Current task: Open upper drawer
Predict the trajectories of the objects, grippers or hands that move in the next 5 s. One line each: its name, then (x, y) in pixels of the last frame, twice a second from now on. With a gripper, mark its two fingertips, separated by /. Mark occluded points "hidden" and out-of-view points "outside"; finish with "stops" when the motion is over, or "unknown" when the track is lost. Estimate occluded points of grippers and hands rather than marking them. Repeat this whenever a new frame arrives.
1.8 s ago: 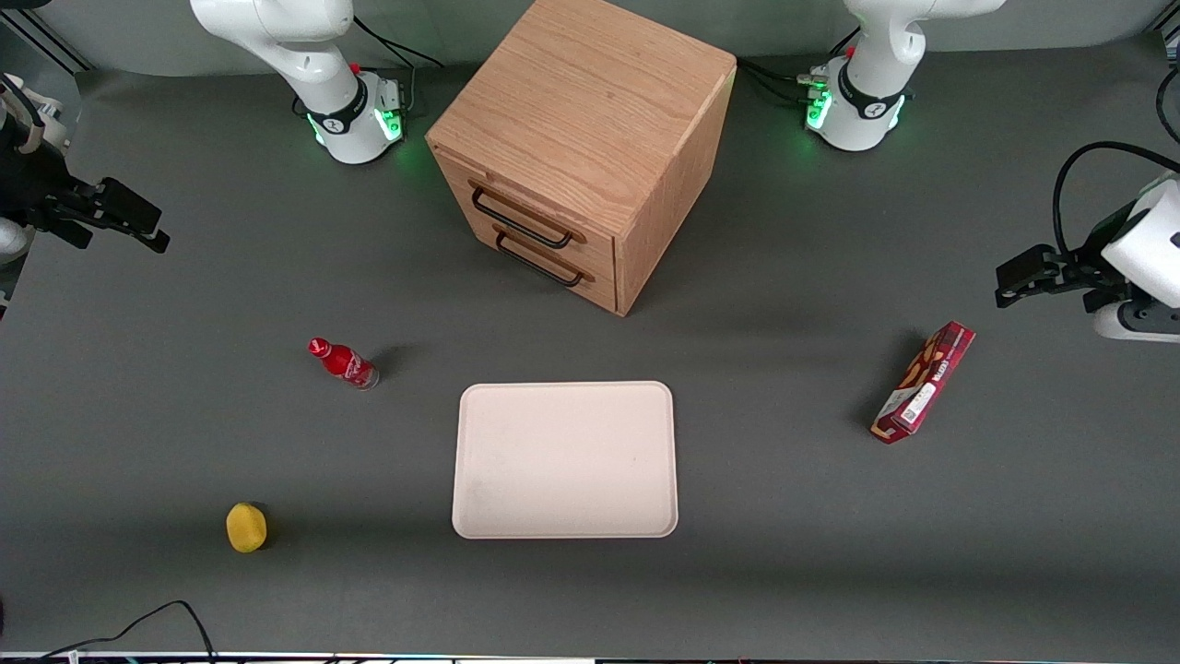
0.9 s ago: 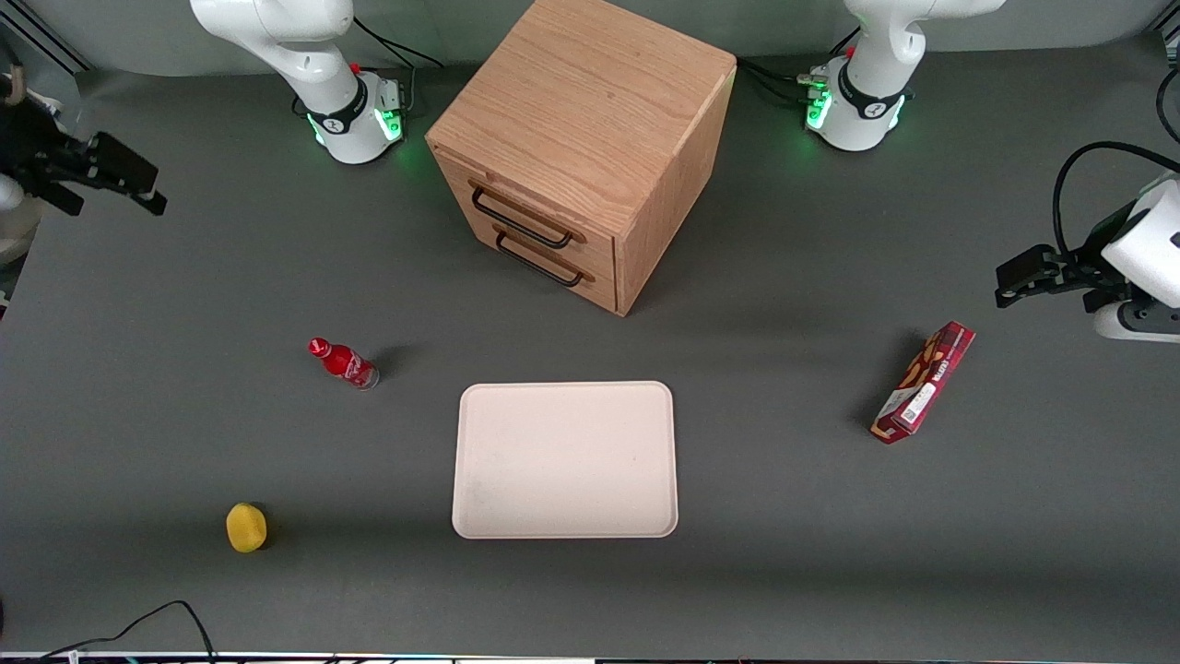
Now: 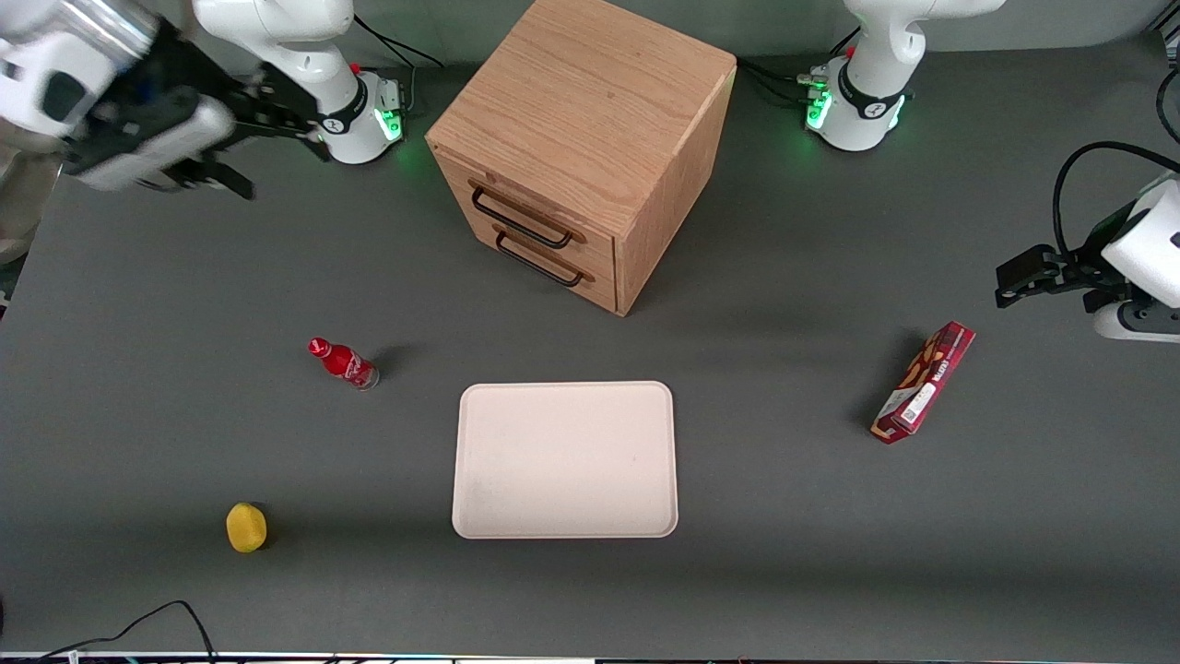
wooden upper drawer with black handle: (564, 153) (564, 153) (564, 153) (564, 153) (564, 153) (564, 153) (564, 153) (563, 155) (559, 162) (549, 177) (539, 193)
gripper: (255, 192)/(326, 157) (363, 250)/(408, 186) (443, 271)/(474, 210) (473, 279)/(502, 225) (485, 277)/(514, 226) (491, 271)/(518, 221) (494, 269)/(522, 219) (494, 270)/(522, 222) (484, 281)/(513, 233) (473, 301)/(503, 253) (463, 319)/(494, 272)

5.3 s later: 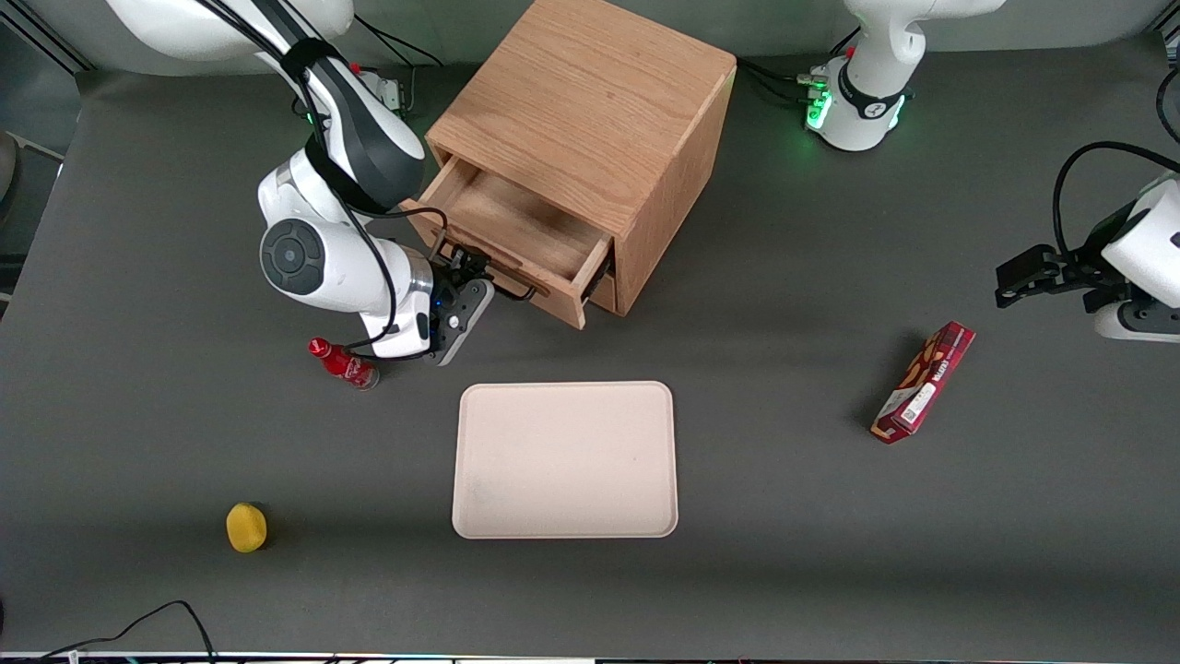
wooden upper drawer with black handle: (533, 201) (522, 217) (512, 233) (502, 248) (495, 259) (491, 265) (487, 272) (481, 278) stops
gripper: (456, 327)/(488, 280) (444, 345)/(476, 298) (427, 361)/(460, 314) (403, 378)/(436, 330) (398, 391)/(432, 343) (395, 406)/(430, 357) (391, 410)/(424, 361) (381, 419)/(411, 367) (360, 426)/(392, 372) (345, 399)/(384, 341) (300, 271)/(369, 223)

